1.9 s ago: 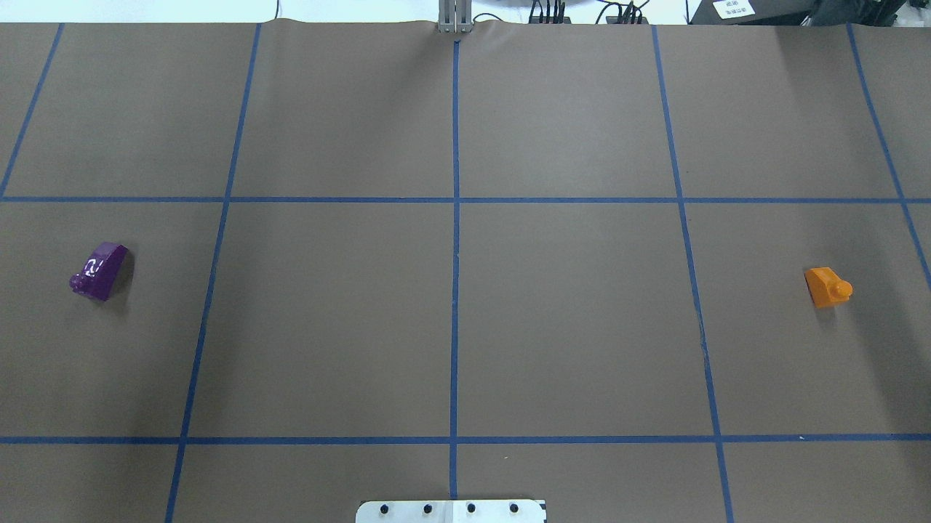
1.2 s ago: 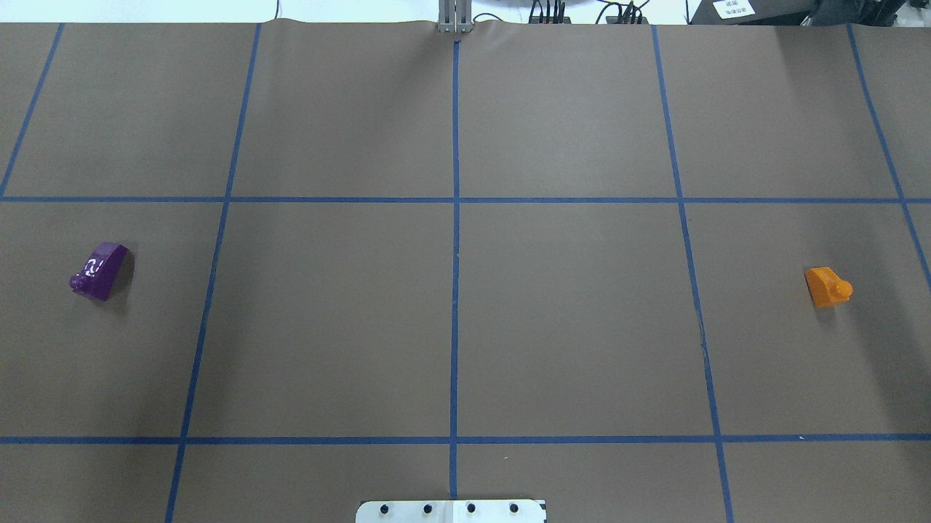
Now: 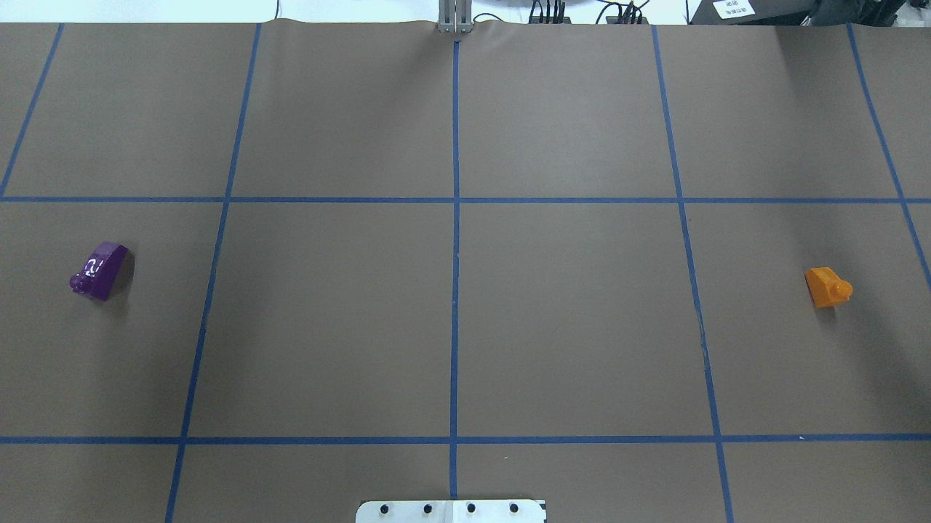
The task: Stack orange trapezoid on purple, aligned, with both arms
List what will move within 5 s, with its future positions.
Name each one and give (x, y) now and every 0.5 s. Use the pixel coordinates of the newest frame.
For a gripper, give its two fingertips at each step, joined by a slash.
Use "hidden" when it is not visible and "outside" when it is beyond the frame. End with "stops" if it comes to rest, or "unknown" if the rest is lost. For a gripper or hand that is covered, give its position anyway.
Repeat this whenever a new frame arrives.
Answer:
purple trapezoid block: (99, 272) (99, 272) (99, 272) (100, 272) (100, 272) (102, 272) (104, 264) (171, 253) (345, 278) (438, 285) (455, 288)
robot's left gripper: outside outside (5, 217)/(50, 229) (60, 252)/(104, 261) (79, 272)/(116, 280) (86, 279)/(109, 284) (88, 274)/(107, 278) (146, 256)/(168, 258) (331, 288)/(353, 288) (433, 297)/(454, 297) (446, 299)/(466, 299)
robot's right gripper: outside outside (900, 183)/outside (897, 185)/outside (897, 186)/outside stops

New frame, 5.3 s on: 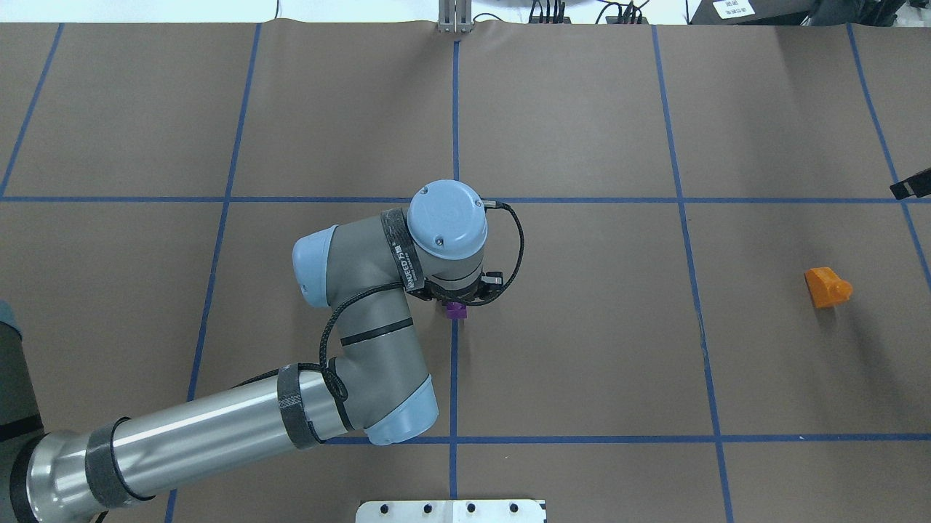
robot's left gripper: (445, 298)/(466, 298) (444, 298)/(464, 298) (442, 297)/(463, 297) (442, 297)/(462, 297) (444, 299)/(464, 300) (442, 299)/(469, 300) (432, 293)/(486, 295) (420, 256)/(481, 262) (265, 185)/(329, 211) (119, 139)/(179, 165) (100, 155)/(161, 176)
robot's right gripper: (895, 193)/outside (895, 193)/outside (895, 193)/outside (896, 194)/outside (896, 194)/outside (896, 194)/outside (896, 195)/outside (891, 197)/outside (858, 233)/(908, 218) (835, 264)/(884, 252) (818, 283)/(863, 274)

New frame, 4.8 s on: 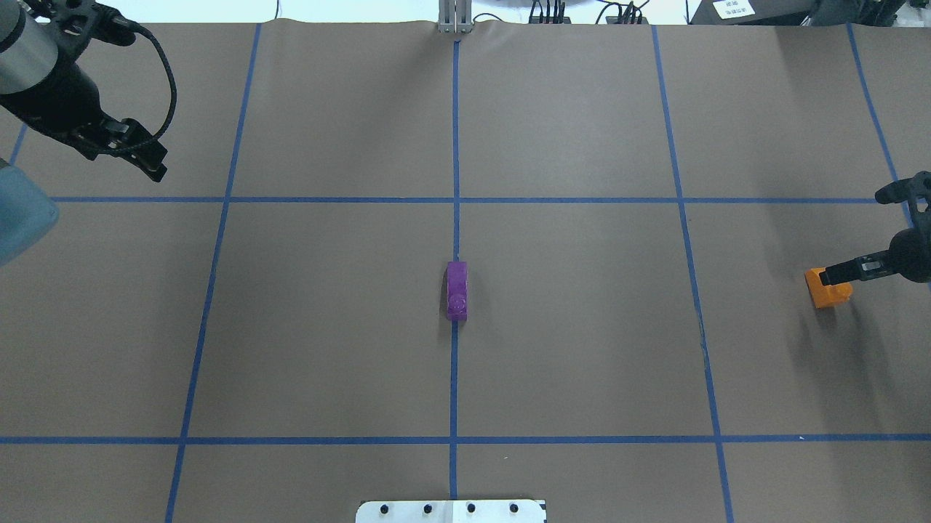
orange trapezoid block: (828, 288) (828, 288) (831, 287) (810, 274) (771, 247) (702, 212) (603, 224) (500, 261) (482, 273) (463, 284) (455, 291)
robot's left gripper: (98, 154)/(159, 175) (102, 156)/(163, 176) (103, 157)/(164, 178) (102, 159)/(162, 179) (100, 161)/(161, 182) (91, 171)/(152, 190) stops
robot's right gripper: (822, 279)/(868, 269) (816, 287)/(857, 280) (821, 289)/(844, 285) (821, 290)/(839, 286) (779, 262)/(796, 258) (694, 216)/(712, 212) (580, 221)/(602, 220) (483, 259)/(506, 260) (439, 275)/(461, 276) (444, 287)/(466, 287) (444, 289)/(466, 289)

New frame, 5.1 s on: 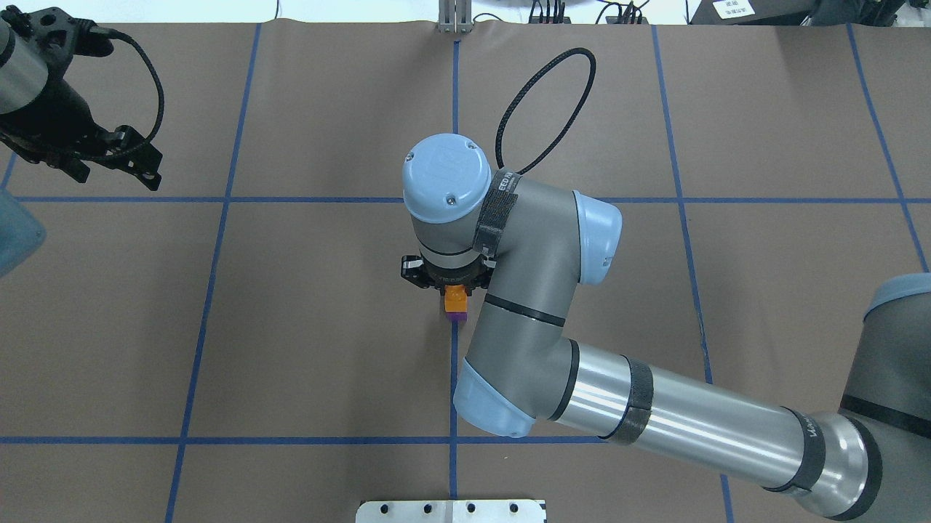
robot's left gripper: (88, 176)/(155, 184) (88, 177)/(155, 185) (87, 177)/(154, 185) (87, 177)/(154, 185) (87, 177)/(154, 185) (87, 178)/(154, 186) (87, 178)/(154, 186) (87, 178)/(154, 185) (87, 178)/(154, 185) (86, 178)/(153, 186) (69, 186)/(136, 194)
robot's right gripper: (444, 290)/(466, 290) (443, 293)/(465, 292) (446, 294)/(468, 293) (447, 296)/(468, 295) (448, 297)/(469, 296) (447, 301)/(468, 300) (447, 305)/(468, 304) (447, 306)/(468, 305) (430, 304)/(482, 301) (440, 270)/(499, 266) (582, 185)/(641, 174)

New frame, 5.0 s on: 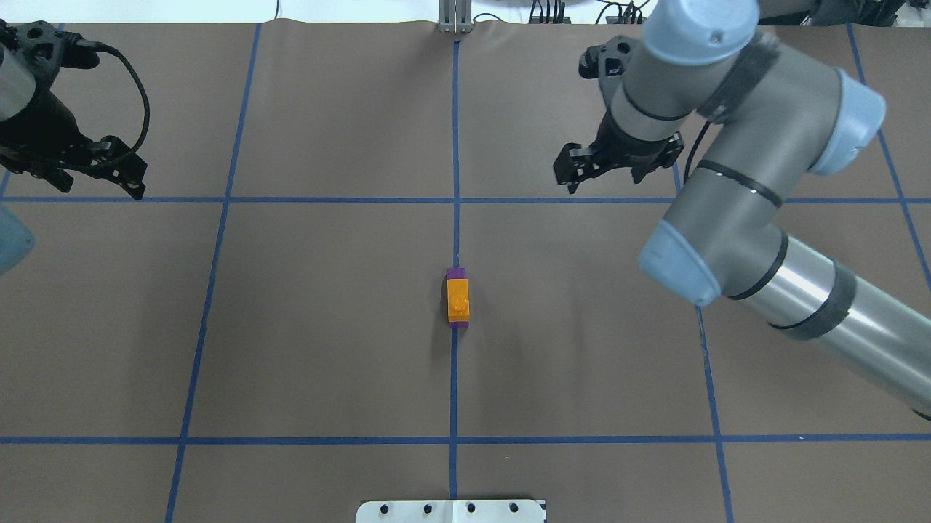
robot's left gripper: (70, 186)/(137, 194) outside/(61, 194) outside outside outside outside outside stops
robot's right gripper: (576, 187)/(635, 177) (774, 142)/(828, 121) (911, 181)/outside outside outside outside outside stops

